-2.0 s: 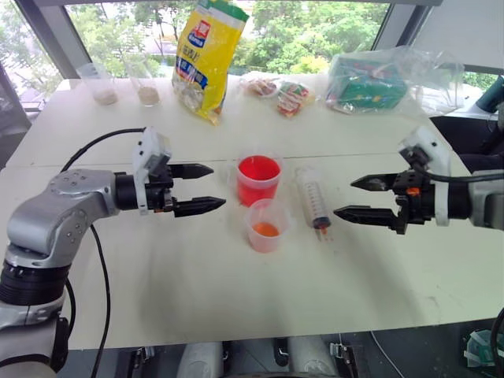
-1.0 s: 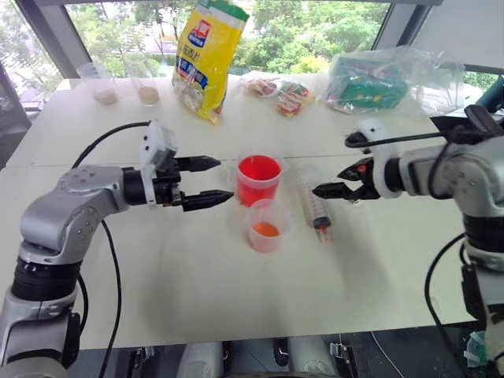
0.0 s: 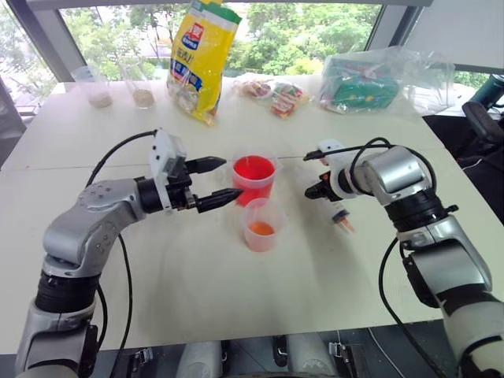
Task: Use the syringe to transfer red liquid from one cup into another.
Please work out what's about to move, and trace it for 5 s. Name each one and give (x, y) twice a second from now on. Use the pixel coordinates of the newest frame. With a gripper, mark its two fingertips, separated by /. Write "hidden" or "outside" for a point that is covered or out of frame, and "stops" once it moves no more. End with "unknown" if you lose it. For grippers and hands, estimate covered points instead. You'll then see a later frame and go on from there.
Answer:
clear plastic syringe: (324, 194) (335, 150) (285, 101) (259, 116) (264, 134) (256, 137) (248, 142) stops
left gripper: (227, 161)/(244, 191) (223, 143)/(240, 172) (219, 117)/(237, 146) (226, 92)/(246, 120) (233, 82)/(251, 109) (225, 85)/(241, 111) (230, 76)/(244, 105) (232, 84)/(244, 111) (228, 90)/(240, 115) (241, 87)/(252, 113) (252, 106)/(254, 109)
right gripper: (318, 187)/(304, 194) (330, 141)/(315, 145) (291, 93)/(263, 98) (267, 103)/(241, 112) (271, 118)/(246, 127) (262, 123)/(238, 133) (255, 129)/(232, 142) (255, 130)/(232, 143) stops

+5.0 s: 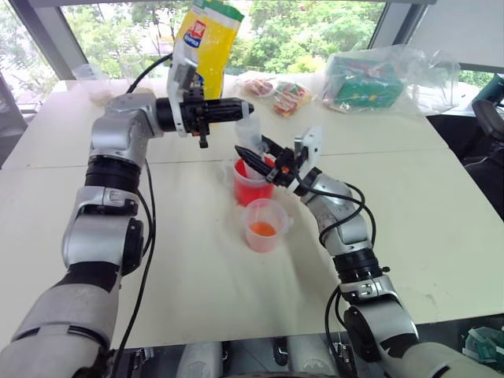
clear plastic syringe: (250, 144) (251, 143) (253, 139) (251, 135) (252, 119) (263, 80) (264, 137) (260, 166) (258, 170) (257, 171) (255, 173)
left gripper: (252, 106)/(254, 109) (252, 102)/(255, 106) (254, 92)/(257, 96) (251, 82)/(255, 90) (238, 81)/(246, 97) (214, 92)/(227, 115) (222, 96)/(235, 122) (229, 98)/(235, 125) (243, 100)/(250, 128) (259, 114)/(263, 123) (261, 120)/(264, 125)
right gripper: (257, 133)/(234, 146) (257, 132)/(234, 144) (259, 130)/(236, 142) (258, 129)/(235, 141) (261, 114)/(234, 126) (274, 76)/(240, 85) (274, 128)/(243, 141) (269, 156)/(241, 173) (267, 160)/(240, 178) stops

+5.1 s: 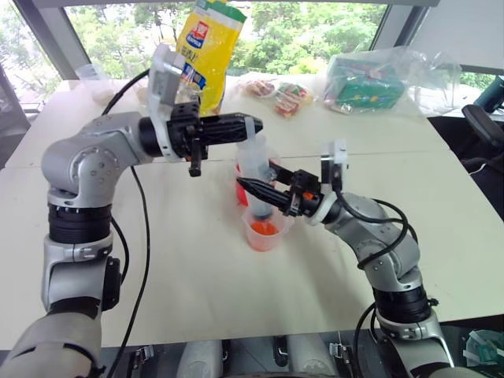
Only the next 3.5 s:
clear plastic syringe: (255, 173) (255, 172) (258, 171) (266, 163) (291, 169) (325, 186) (333, 196) (332, 200)
left gripper: (261, 121)/(263, 126) (260, 122)/(262, 126) (257, 113)/(262, 127) (232, 105)/(242, 131) (222, 120)/(233, 147) (226, 145)/(237, 175) (226, 163)/(237, 196) (224, 173)/(235, 206)
right gripper: (263, 159)/(236, 179) (263, 155)/(235, 173) (266, 154)/(238, 172) (274, 147)/(246, 162) (294, 153)/(271, 164) (321, 171)/(308, 178) (336, 173)/(319, 185) (346, 163)/(322, 182)

